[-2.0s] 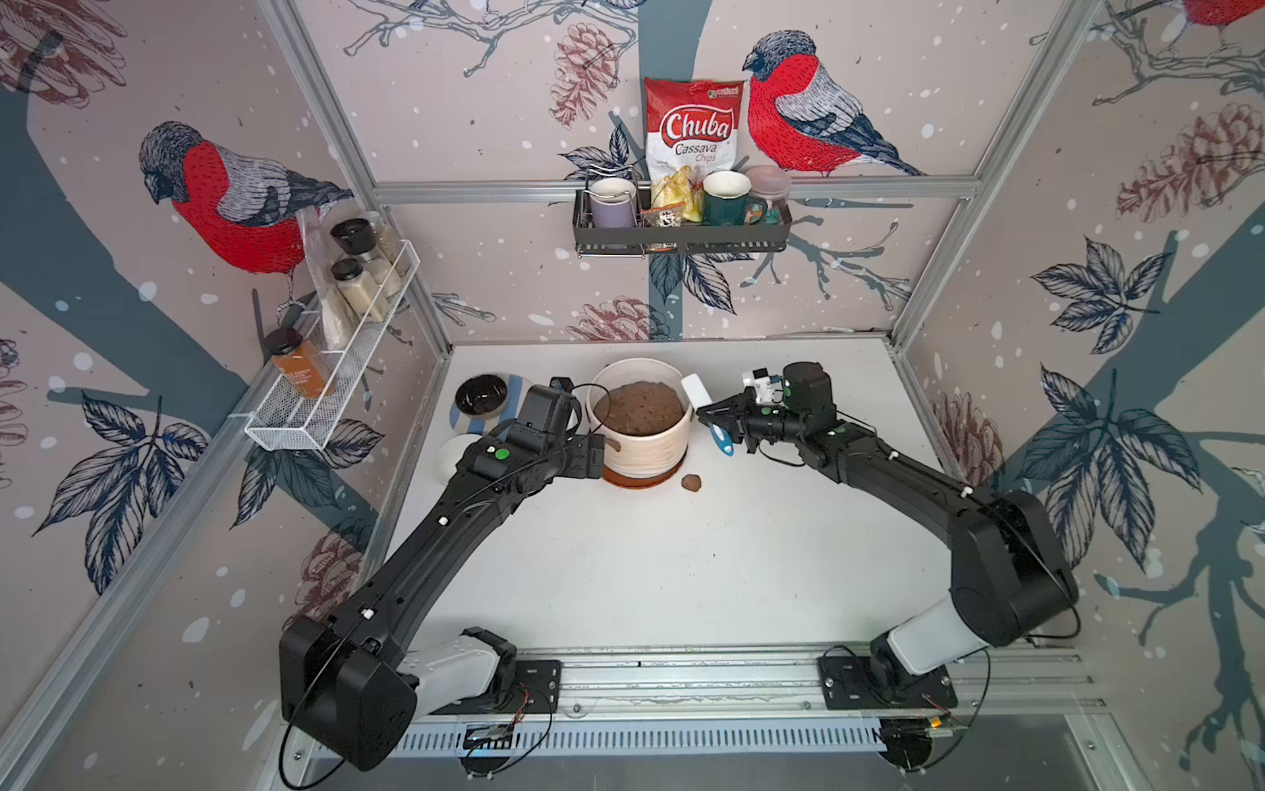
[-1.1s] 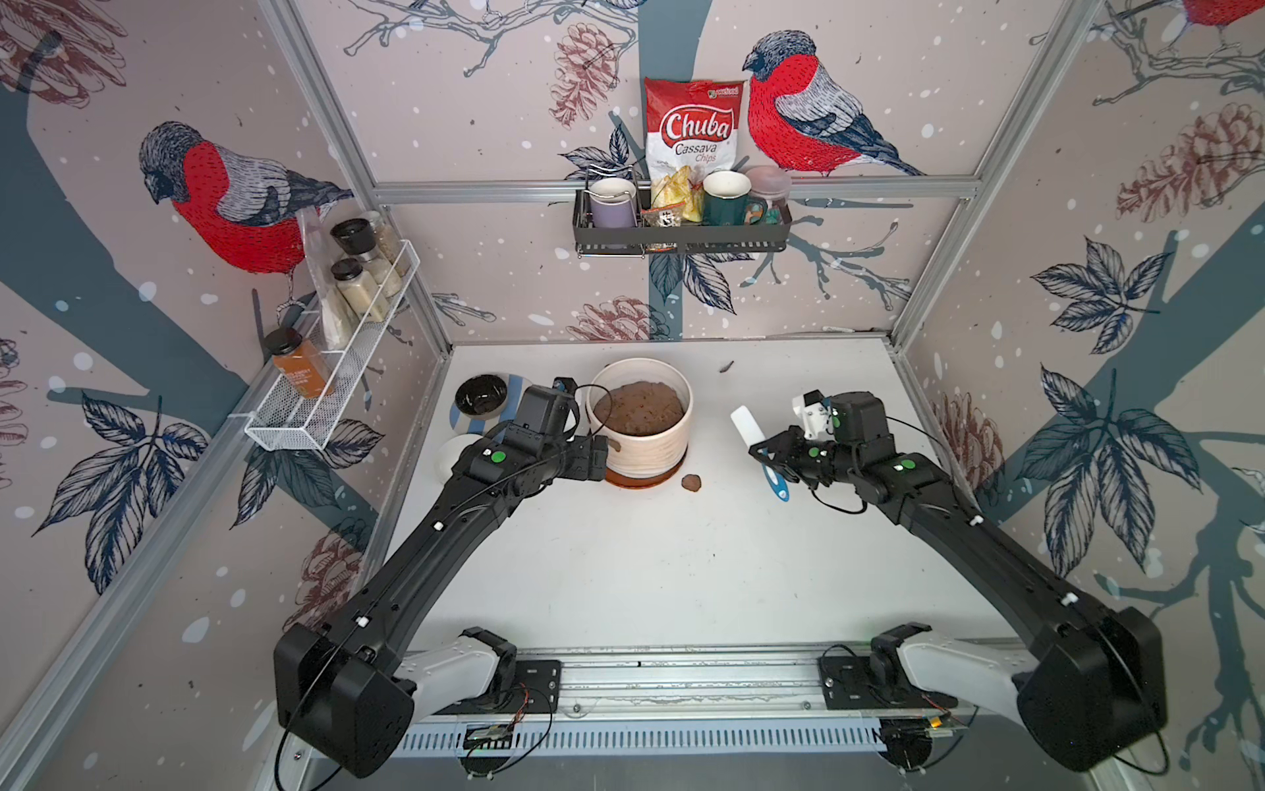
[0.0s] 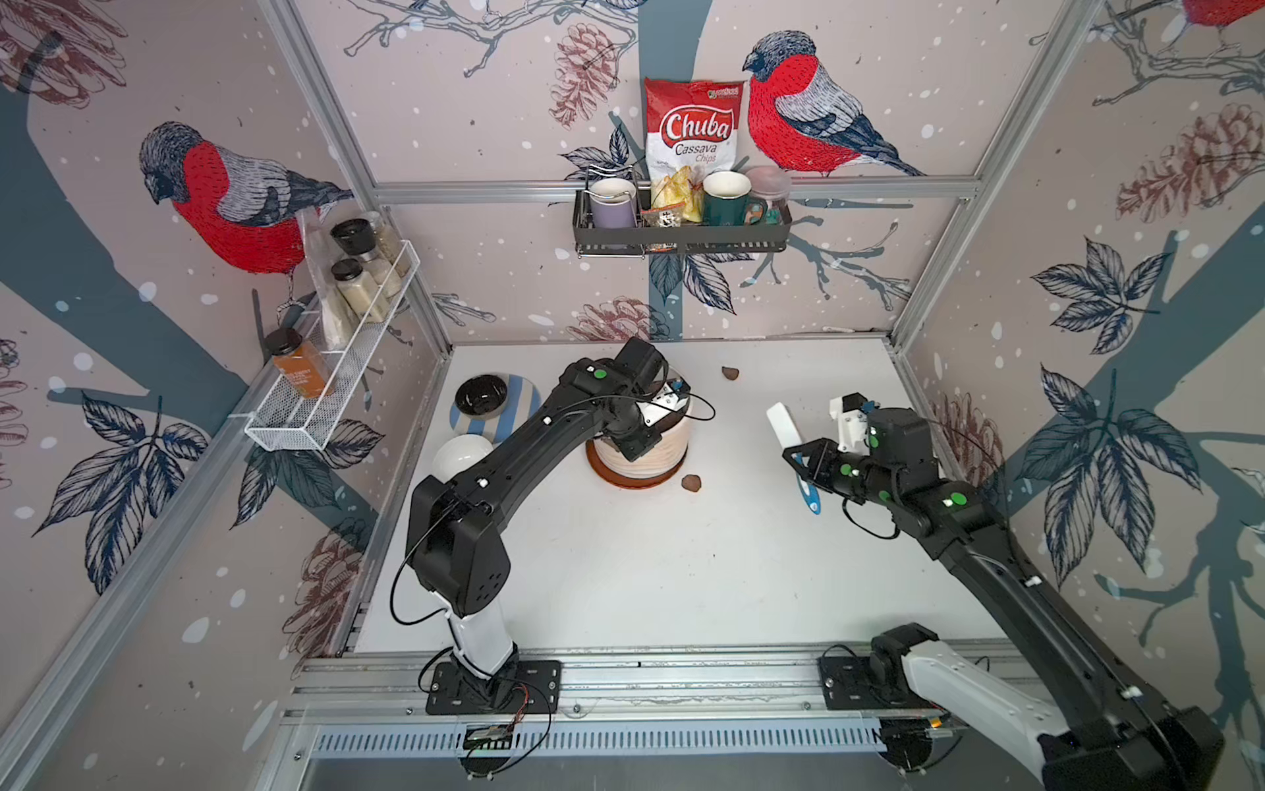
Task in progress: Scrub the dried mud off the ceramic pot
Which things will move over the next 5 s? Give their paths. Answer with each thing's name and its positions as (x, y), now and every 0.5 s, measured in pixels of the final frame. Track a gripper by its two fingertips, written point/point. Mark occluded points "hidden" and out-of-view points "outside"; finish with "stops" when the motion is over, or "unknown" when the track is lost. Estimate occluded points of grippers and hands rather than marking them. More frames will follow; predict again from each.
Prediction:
blue and white scrub brush: (795, 459) (794, 463) (784, 475) (742, 488) (711, 472) (699, 454) (697, 455) (704, 468) (730, 486) (754, 485) (750, 490)
dried mud piece: hidden (629, 450) (659, 448) (672, 443) stops
dried mud piece: hidden (594, 437) (616, 449) (630, 459) stops
robot's left gripper: (636, 434)/(647, 448) (660, 432)/(662, 435) (687, 416)/(690, 417) (679, 406)/(693, 402) (621, 409)/(656, 399) (564, 426)/(600, 419) (557, 427)/(596, 423) (555, 423)/(595, 419) (555, 423)/(595, 420) (618, 417)/(650, 432) (631, 431)/(654, 450)
robot's right gripper: (785, 454)/(789, 456) (784, 457)/(788, 459) (781, 471)/(785, 472) (728, 490)/(731, 490) (696, 471)/(699, 472) (692, 457)/(694, 459) (684, 457)/(687, 458) (696, 471)/(698, 472) (714, 487)/(717, 488) (751, 487)/(755, 488) (739, 495)/(743, 497)

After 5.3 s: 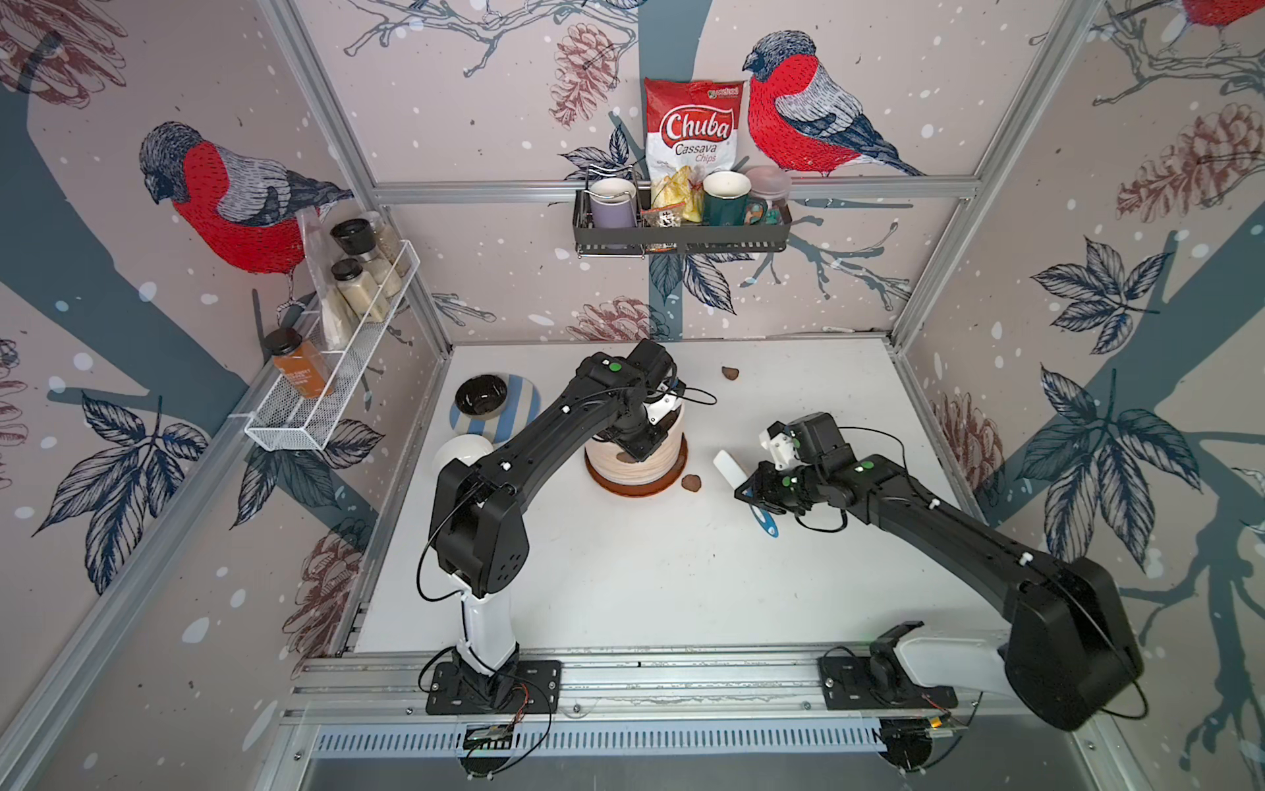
blue and white scrub brush: (747, 492) (727, 504) (704, 497) (686, 473) (682, 465) (678, 457) (694, 483) (702, 486) (694, 464) (685, 472) (697, 500)
dried mud piece: (625, 457) (605, 463) (593, 467) stops
robot's left gripper: (637, 443)/(649, 453) (652, 434)/(655, 435) (652, 417)/(667, 413) (581, 413)/(610, 402) (541, 433)/(590, 430) (532, 428)/(583, 426) (532, 431)/(582, 429) (534, 433)/(583, 431) stops
robot's right gripper: (736, 495)/(740, 497) (729, 500)/(733, 502) (691, 501)/(695, 502) (672, 468)/(674, 470) (655, 452)/(657, 455) (668, 462)/(669, 464) (679, 477)/(680, 478) (694, 492)/(696, 493) (681, 468)/(683, 470) (671, 472)/(672, 474) (685, 507)/(687, 509)

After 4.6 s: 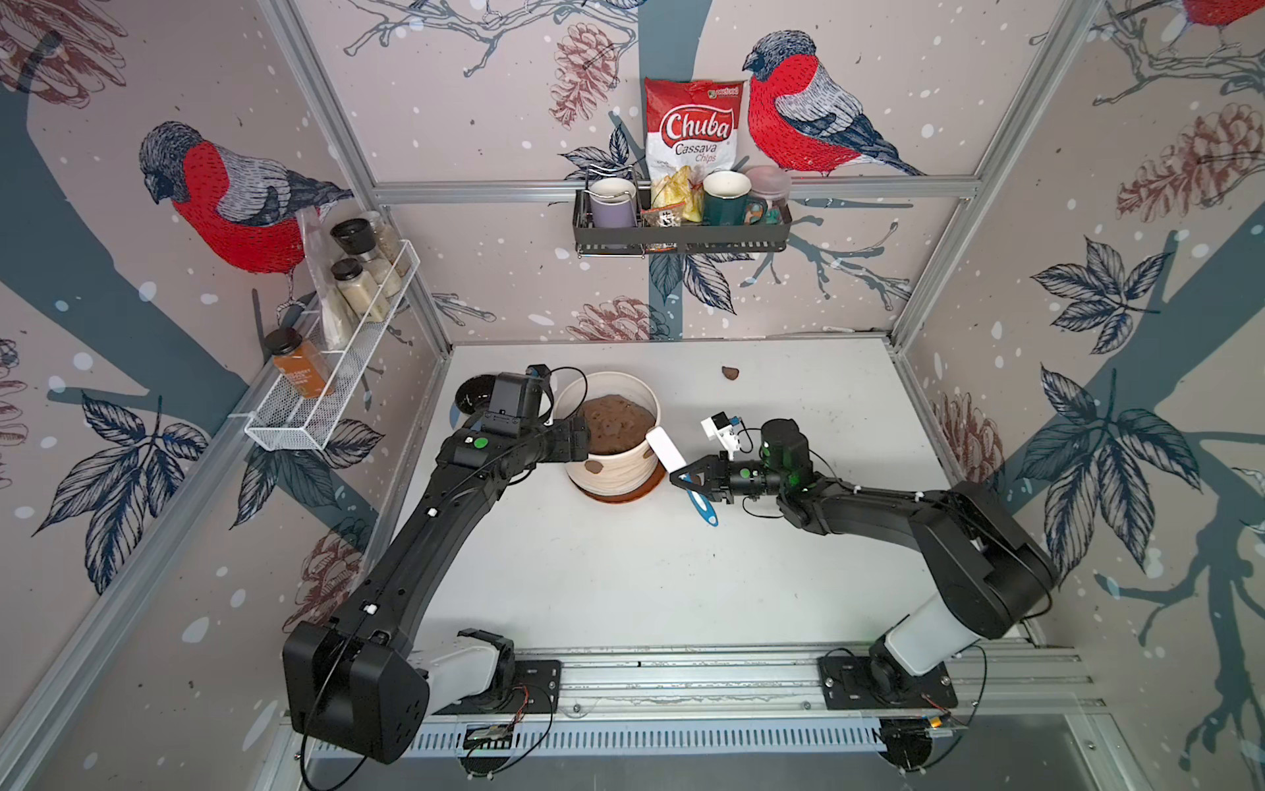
cream ceramic pot with soil: (609, 433) (609, 433) (610, 433) (611, 433) (600, 436) (585, 439) stops
terracotta saucer: (619, 461) (619, 461) (619, 461) (619, 461) (607, 462) (591, 463) stops
blue and white scrub brush: (684, 477) (702, 508) (736, 495) (750, 492) (740, 496) (721, 500) (682, 492) (653, 479) (640, 465) (663, 477) (698, 495)
dried mud piece: (650, 449) (650, 449) (650, 449) (650, 449) (635, 454) (614, 460) (625, 455) (625, 455) (626, 458) (638, 475) (645, 491)
dried mud piece: (593, 467) (593, 467) (593, 467) (593, 467) (574, 468) (548, 471) (557, 479) stops
robot's left gripper: (541, 435)/(588, 434) (543, 436)/(589, 435) (603, 424)/(637, 442) (619, 445)/(636, 458) (633, 444)/(635, 445) (629, 423)/(632, 422) (628, 411)/(638, 404) (534, 430)/(573, 398) (474, 469)/(524, 445) stops
robot's right gripper: (672, 481)/(673, 483) (690, 510)/(691, 512) (725, 497)/(729, 498) (738, 493)/(742, 493) (734, 497)/(738, 497) (707, 505)/(711, 505) (669, 495)/(672, 496) (641, 485)/(644, 487) (628, 469)/(631, 471) (648, 476)/(650, 477) (687, 508)/(690, 509)

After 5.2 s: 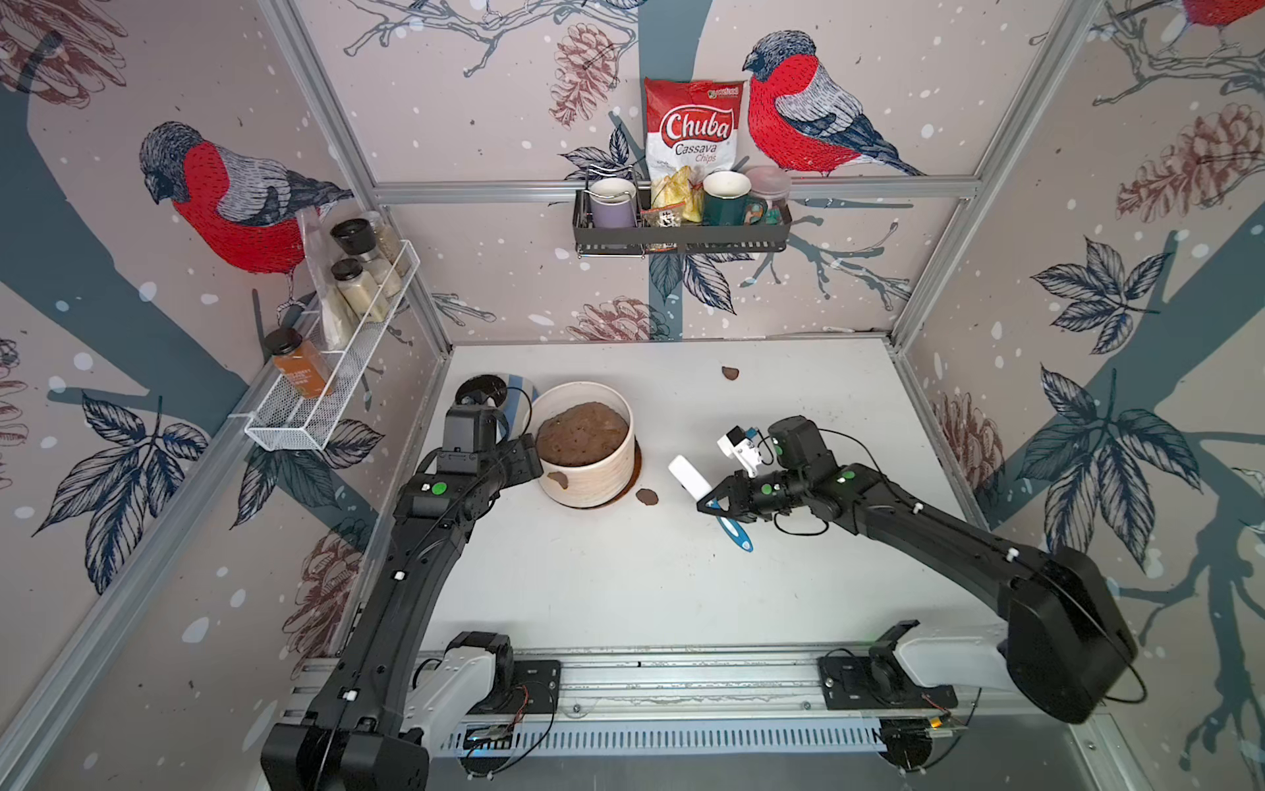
cream ceramic pot with soil: (583, 443) (585, 443) (585, 443) (585, 444) (585, 446) (577, 451) (563, 459) (543, 466) stops
terracotta saucer: (591, 465) (591, 465) (591, 465) (591, 465) (590, 466) (581, 471) (567, 479) (549, 489) stops
blue and white scrub brush: (712, 502) (721, 492) (710, 506) (710, 508) (711, 503) (710, 500) (708, 498) (678, 513) (628, 515) (615, 501) (629, 484)
dried mud piece: (557, 479) (559, 479) (559, 479) (559, 479) (562, 481) (571, 485) (583, 488) (584, 481) stops
robot's left gripper: (494, 461)/(535, 449) (581, 452)/(612, 470) (587, 463)/(601, 473) (611, 457)/(612, 458) (599, 463)/(612, 469) (615, 462)/(621, 465) (609, 447)/(615, 447) (583, 433)/(587, 430) (567, 420)/(584, 403) (466, 488)/(508, 449) (471, 507)/(509, 477)
robot's right gripper: (699, 507)/(701, 508) (709, 496)/(712, 496) (697, 509)/(700, 509) (697, 513)/(700, 512) (699, 506)/(701, 506) (701, 498)/(704, 498) (695, 502)/(698, 502) (672, 524)/(675, 523) (611, 530)/(614, 529) (596, 507)/(600, 508) (618, 492)/(620, 492)

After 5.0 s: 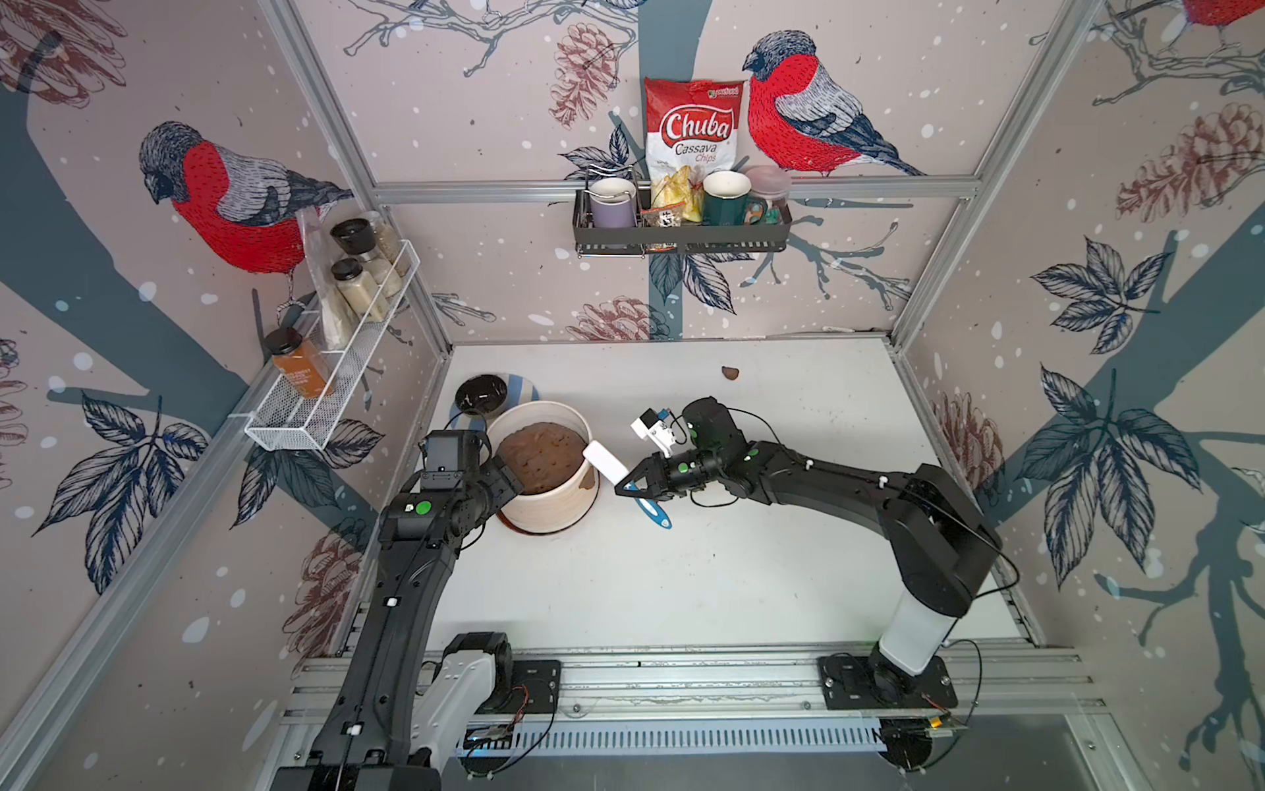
cream ceramic pot with soil: (540, 467) (542, 467) (540, 467) (540, 467) (541, 467) (544, 465) (547, 464) (550, 462) (554, 461) (562, 460) (573, 459)
terracotta saucer: (546, 490) (546, 490) (546, 490) (546, 490) (546, 490) (548, 489) (551, 487) (552, 485) (555, 484) (563, 483) (575, 482)
blue and white scrub brush: (629, 484) (647, 519) (635, 520) (621, 521) (629, 521) (648, 533) (653, 531) (645, 515) (661, 518) (686, 525) (725, 494)
dried mud piece: (589, 477) (589, 477) (589, 477) (589, 477) (589, 479) (591, 483) (593, 486) (593, 490) (588, 513) (583, 536) (583, 536)
robot's left gripper: (471, 507)/(509, 477) (491, 504)/(521, 479) (499, 502)/(525, 479) (500, 502)/(526, 481) (501, 503)/(528, 482) (503, 502)/(525, 484) (504, 496)/(526, 480) (506, 492)/(528, 477) (508, 490)/(529, 475) (509, 489)/(531, 474) (529, 484)/(548, 468)
robot's right gripper: (618, 492)/(620, 492) (654, 529)/(658, 529) (626, 518)/(630, 513) (614, 526)/(617, 522) (615, 528)/(618, 524) (665, 560)/(668, 556) (643, 519)/(646, 514) (642, 503)/(643, 498) (646, 504)/(647, 498) (681, 527)/(683, 521) (711, 484)/(715, 480)

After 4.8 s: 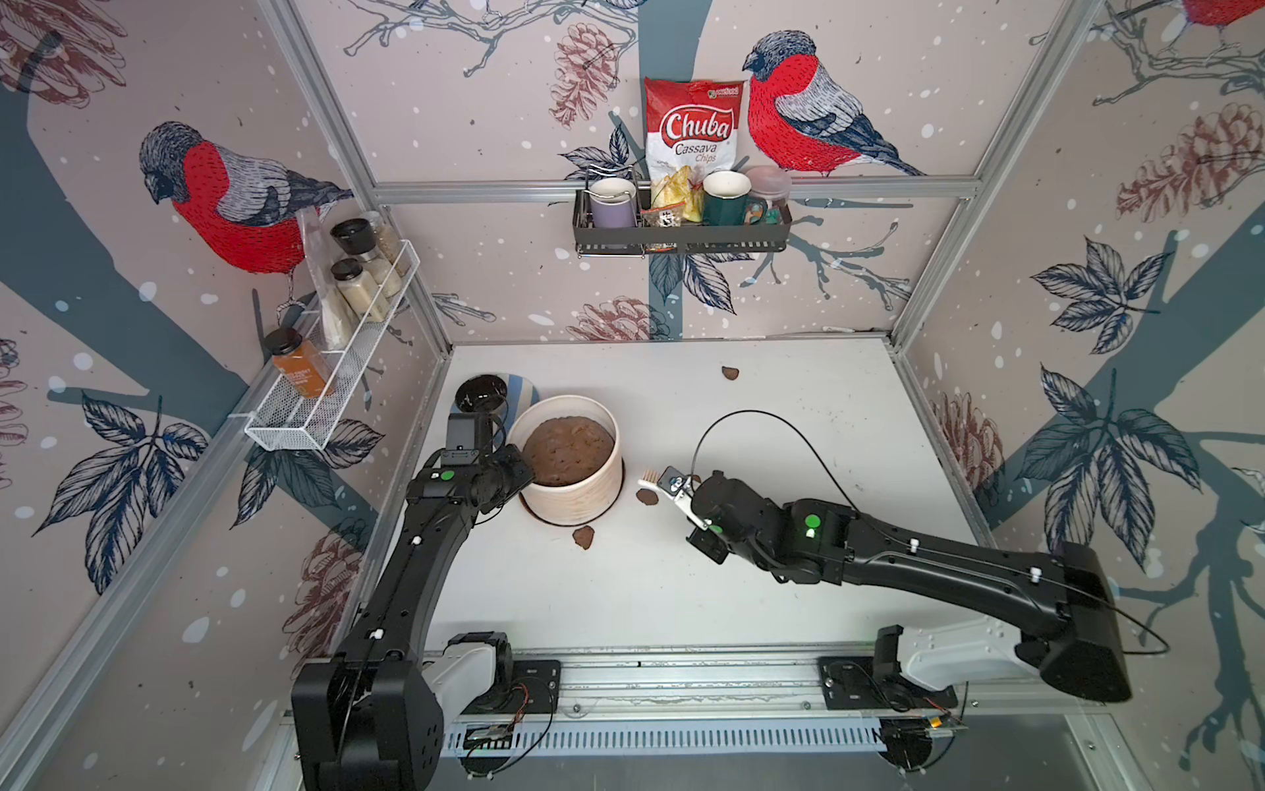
cream ceramic pot with soil: (569, 459) (579, 459) (579, 459) (579, 459) (579, 459) (580, 458) (584, 454) (589, 449) stops
terracotta saucer: (571, 483) (581, 481) (581, 481) (581, 481) (581, 481) (582, 480) (586, 476) (593, 471) stops
blue and white scrub brush: (690, 518) (777, 459) (823, 502) (810, 512) (797, 510) stops
robot's left gripper: (517, 481)/(532, 469) (531, 482)/(558, 459) (458, 483)/(510, 457) (435, 521)/(491, 497) (432, 521)/(484, 492) (457, 504)/(509, 491) (476, 475)/(526, 471) (480, 444)/(527, 437) (481, 449)/(528, 442) stops
robot's right gripper: (690, 507)/(694, 501) (767, 457)/(773, 457) (813, 502)/(817, 505) (802, 503)/(825, 518) (819, 446)/(867, 470) (874, 452)/(924, 484) (846, 448)/(897, 463) (842, 437)/(892, 452) stops

